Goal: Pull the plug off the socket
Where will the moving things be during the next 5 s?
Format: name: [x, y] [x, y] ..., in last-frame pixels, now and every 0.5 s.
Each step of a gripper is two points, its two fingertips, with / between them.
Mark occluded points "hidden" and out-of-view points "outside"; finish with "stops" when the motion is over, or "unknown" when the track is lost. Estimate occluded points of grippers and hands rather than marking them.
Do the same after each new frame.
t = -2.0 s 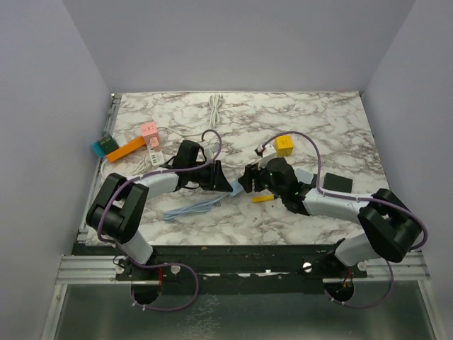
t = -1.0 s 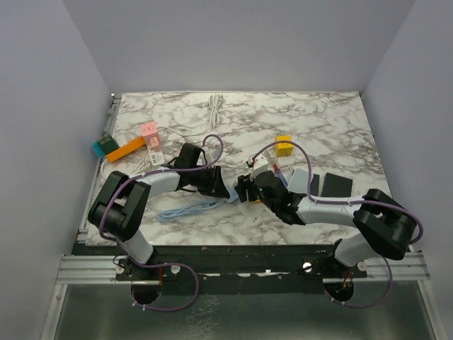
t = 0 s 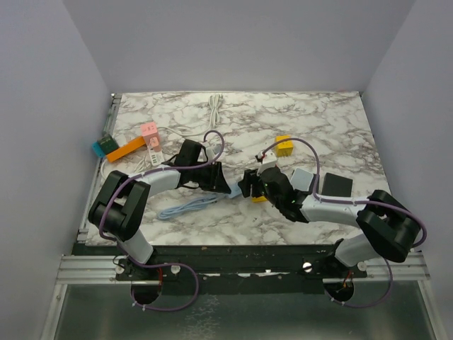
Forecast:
robot's left gripper: [226, 191]/[230, 191] [226, 192]/[230, 192] [223, 195]/[227, 195] [225, 196]/[226, 196] [226, 181]/[237, 190] [222, 186]/[231, 194] [223, 197]/[228, 201] [227, 200]/[227, 200] stops

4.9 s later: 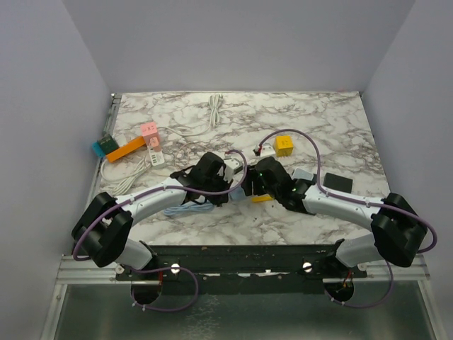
robot's left gripper: [227, 199]/[227, 199] [230, 195]/[230, 195] [230, 195]/[230, 195] [230, 193]/[230, 193] [226, 197]/[226, 197] [224, 196]/[224, 196] [227, 192]/[227, 192] [224, 194]/[224, 194] [221, 194]/[221, 194] [224, 189]/[224, 189] [218, 187]/[230, 194]
robot's right gripper: [243, 184]/[257, 181] [248, 178]/[261, 176] [248, 177]/[261, 176] [247, 174]/[259, 173] [241, 182]/[255, 179] [242, 180]/[257, 179] [246, 176]/[259, 176] [242, 180]/[256, 178] [238, 182]/[253, 179] [245, 175]/[258, 176] [247, 175]/[260, 175]

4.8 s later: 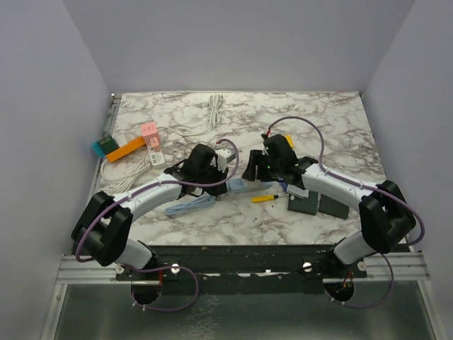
white cube plug: [251, 178] [253, 177] hidden hidden hidden hidden [247, 178] [247, 178] [243, 180] [241, 179] [241, 176]
robot's left gripper: [225, 189]/[226, 190] [217, 184]/[233, 195] [221, 187]/[236, 199] [222, 188]/[236, 199] [225, 192]/[233, 198] [225, 194]/[232, 200] [225, 192]/[232, 199] stops
robot's right gripper: [245, 176]/[258, 176] [246, 176]/[258, 176] [238, 182]/[250, 180] [237, 183]/[249, 180] [237, 183]/[249, 180] [236, 184]/[248, 181] [236, 180]/[248, 178] [236, 179]/[248, 176] [233, 181]/[245, 178] [235, 181]/[248, 179] [237, 181]/[255, 177]

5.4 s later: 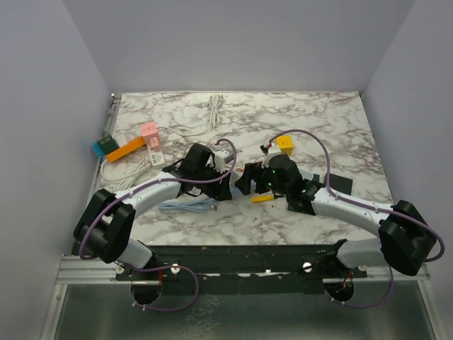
robot's right gripper: [236, 183]/[253, 179] [232, 183]/[248, 179] [234, 181]/[248, 178] [236, 179]/[249, 177] [236, 183]/[249, 181] [236, 186]/[249, 182] [241, 180]/[254, 179] [241, 180]/[254, 179] [238, 185]/[252, 182] [239, 185]/[253, 182] [245, 179]/[258, 178]

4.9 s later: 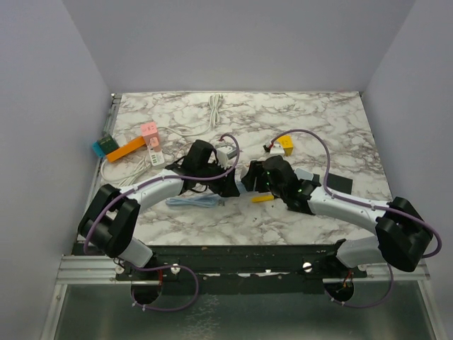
light blue power strip: [253, 185] [252, 188] [250, 191] [251, 190] [251, 190] [249, 193] stops
robot's left gripper: [231, 188]/[238, 193] [231, 192]/[237, 196] [229, 197]/[235, 201] [228, 196]/[234, 201] [229, 194]/[235, 198] [227, 199]/[234, 203] [225, 202]/[232, 206] [225, 198]/[232, 202] [226, 195]/[233, 199] [222, 203]/[229, 207] [222, 204]/[228, 207]
robot's right gripper: [245, 179]/[258, 178] [243, 183]/[256, 182] [239, 188]/[254, 184] [241, 186]/[255, 184] [242, 183]/[256, 182] [239, 190]/[253, 187] [237, 193]/[252, 190] [240, 187]/[254, 186] [241, 185]/[255, 185] [235, 196]/[249, 193] [235, 196]/[250, 192]

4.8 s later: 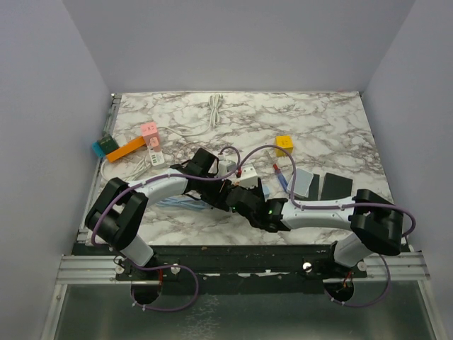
light blue power strip: [246, 195] [248, 193] [250, 191] [251, 189] [252, 188] [252, 186] [253, 184] [254, 181] [256, 178] [257, 175] [256, 174]
robot's left gripper: [222, 204]/[228, 208] [225, 200]/[231, 203] [227, 196]/[233, 199] [230, 195]/[235, 198] [231, 196]/[236, 199] [231, 195]/[236, 198] [232, 197]/[232, 197] [232, 195]/[232, 195] [228, 180]/[242, 185] [235, 175]/[247, 172] [237, 184]/[243, 179]
robot's right gripper: [234, 197]/[249, 192] [239, 190]/[254, 189] [243, 185]/[258, 185] [245, 182]/[259, 182] [245, 181]/[259, 179] [247, 178]/[261, 174] [249, 175]/[263, 174] [249, 173]/[263, 173] [255, 176]/[268, 172] [250, 169]/[263, 164] [248, 171]/[261, 165]

